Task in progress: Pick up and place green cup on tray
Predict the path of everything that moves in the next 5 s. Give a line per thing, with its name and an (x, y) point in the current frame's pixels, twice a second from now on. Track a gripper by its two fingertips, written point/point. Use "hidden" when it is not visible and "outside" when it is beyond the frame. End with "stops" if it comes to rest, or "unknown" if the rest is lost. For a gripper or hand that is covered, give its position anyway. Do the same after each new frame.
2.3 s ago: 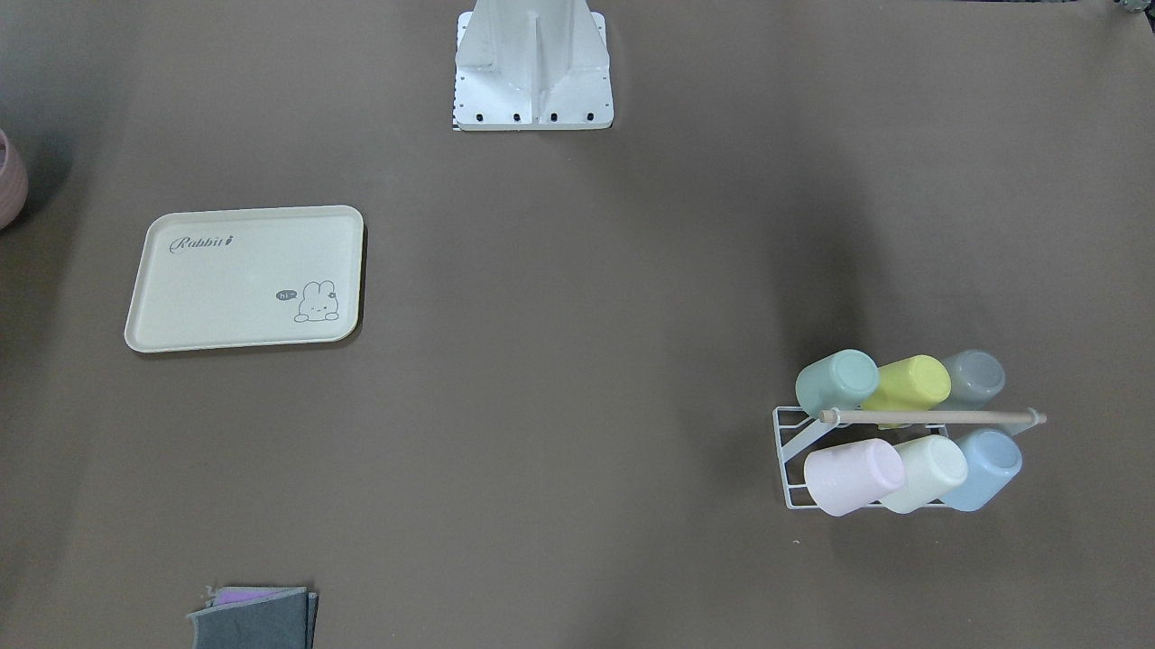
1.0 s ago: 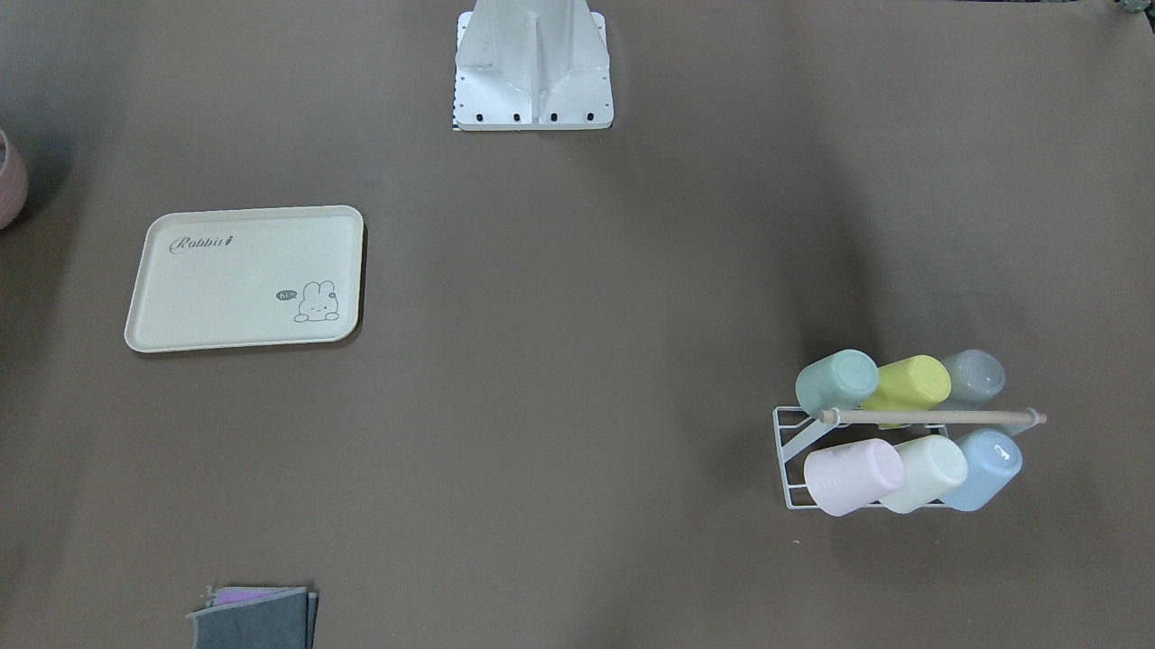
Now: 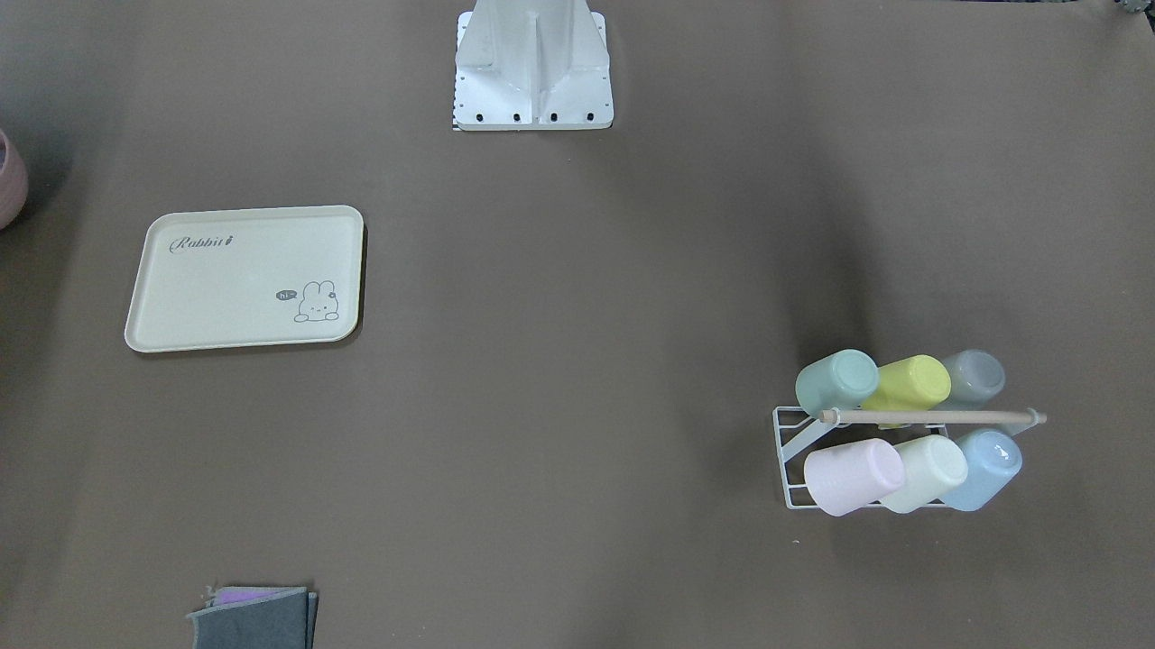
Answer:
robot's left gripper: outside outside outside (1082, 244)/(998, 223) (860, 230)/(788, 191) (755, 236)/(705, 189) (729, 236)/(708, 202) (761, 247)/(777, 228) (788, 272)/(825, 256) (783, 286)/(832, 269) (761, 310)/(813, 291)
robot's right gripper: outside outside (53, 296)/outside (130, 311)/(67, 319) (161, 301)/(100, 310) (145, 293)/(89, 304) (150, 302)/(113, 310) (147, 304)/(118, 310) (142, 306)/(122, 310) (142, 306)/(125, 310) (136, 307)/(132, 308)

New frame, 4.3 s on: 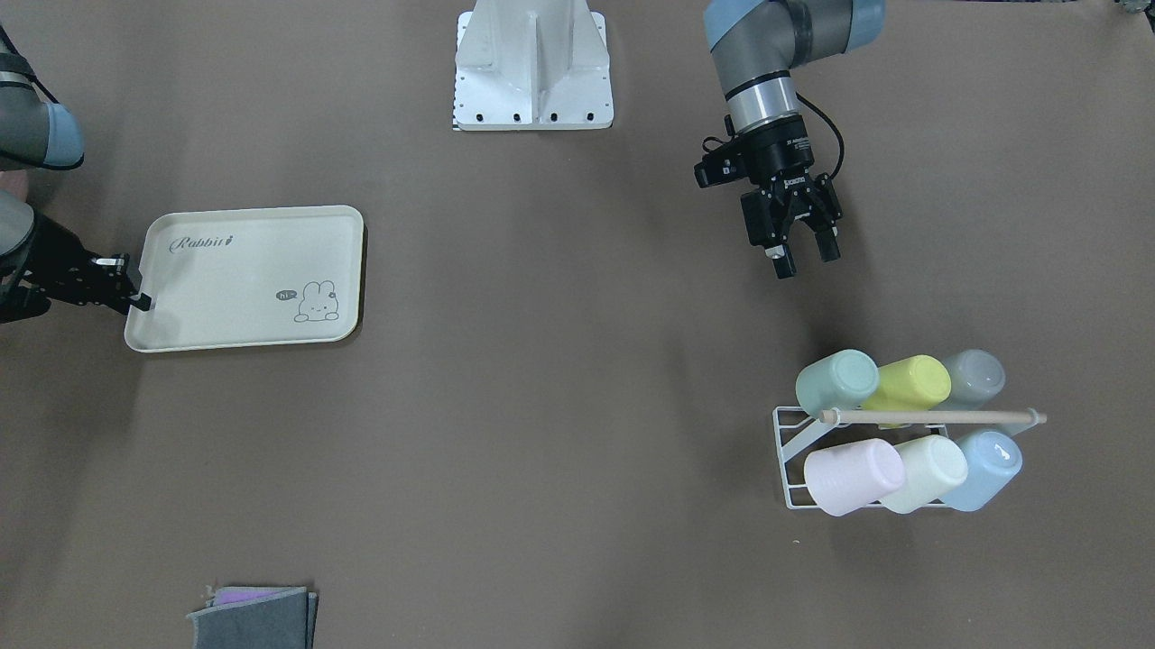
cream rabbit tray: (247, 278) (255, 278) (262, 279) (293, 282) (392, 292) (479, 299) (541, 298) (560, 299) stops
robot's left gripper: (790, 280)/(833, 263) (768, 299)/(818, 281) (767, 317)/(819, 297) (790, 331)/(842, 309) (803, 346)/(855, 321) (805, 367)/(856, 339) (807, 380)/(860, 351) (816, 389)/(869, 359) (817, 398)/(870, 367) (827, 402)/(877, 372) (844, 405)/(883, 381)
robot's right gripper: (142, 306)/(124, 310) (140, 306)/(127, 309) (137, 307)/(134, 308) (166, 312)/(163, 312) (265, 326)/(262, 326) (369, 323)/(366, 323) (437, 322)/(434, 322) (453, 324)/(450, 325) (452, 329)/(449, 329) stops

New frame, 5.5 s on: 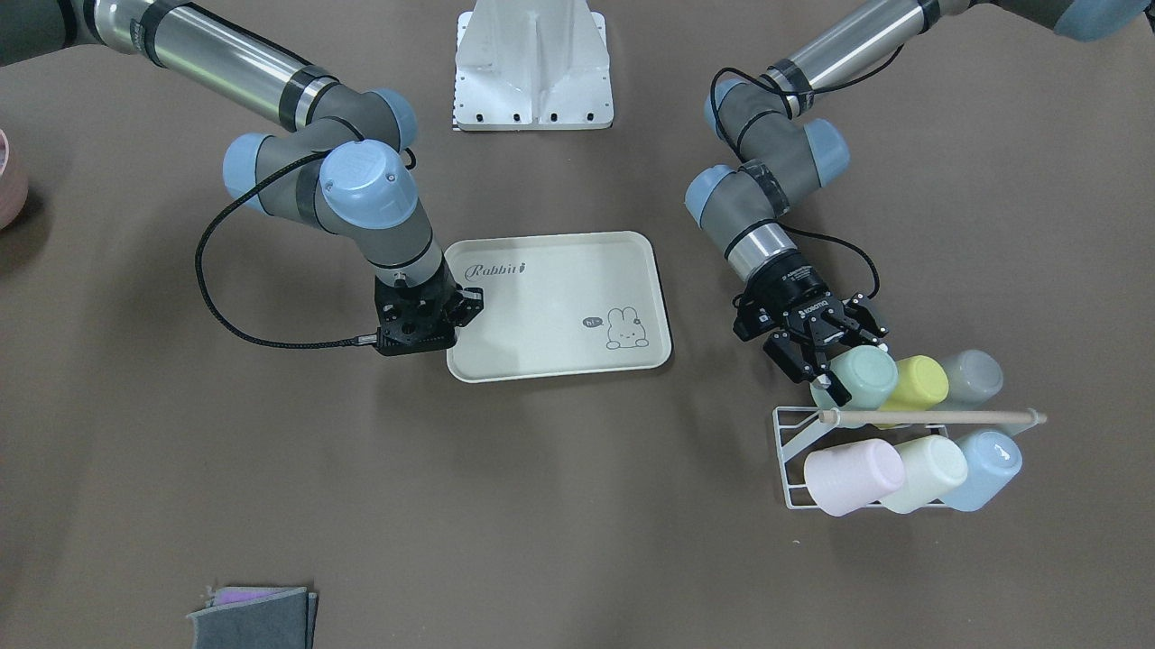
green cup: (855, 379) (878, 356) (902, 333) (833, 314) (732, 299) (620, 286) (557, 280) (542, 280) (527, 281) (518, 280) (514, 278)
robot's left gripper: (850, 401)/(891, 378) (855, 392)/(897, 370) (903, 350)/(943, 332) (859, 316)/(886, 317) (739, 309)/(734, 315) (626, 313)/(601, 297) (549, 314)/(529, 284) (529, 311)/(510, 274) stops
robot's right gripper: (447, 337)/(445, 337) (447, 336)/(443, 337) (452, 335)/(429, 338) (430, 339)/(375, 342) (315, 340)/(241, 339) (122, 332)/(30, 334) outside outside outside stops

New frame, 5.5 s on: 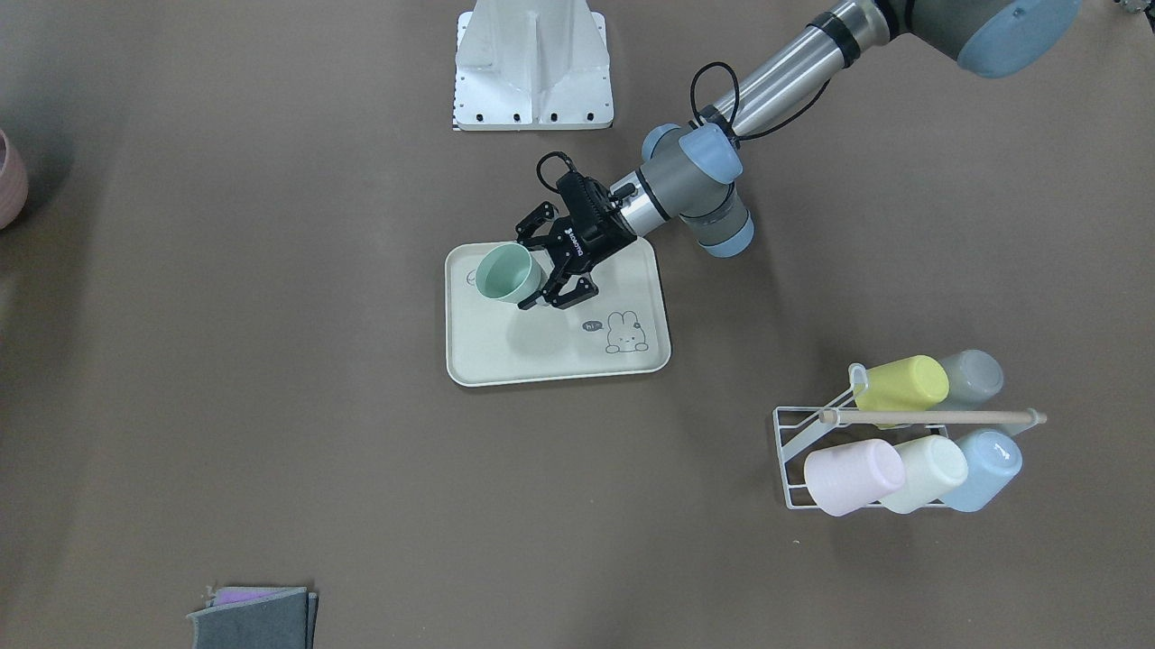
robot's left gripper: (516, 304)/(498, 266) (519, 306)/(496, 256) (521, 306)/(497, 253) (532, 297)/(507, 243) (516, 262)/(491, 204) (521, 264)/(478, 200) (648, 322)/(569, 264) (1036, 384)/(898, 363) outside/(1138, 368) outside outside

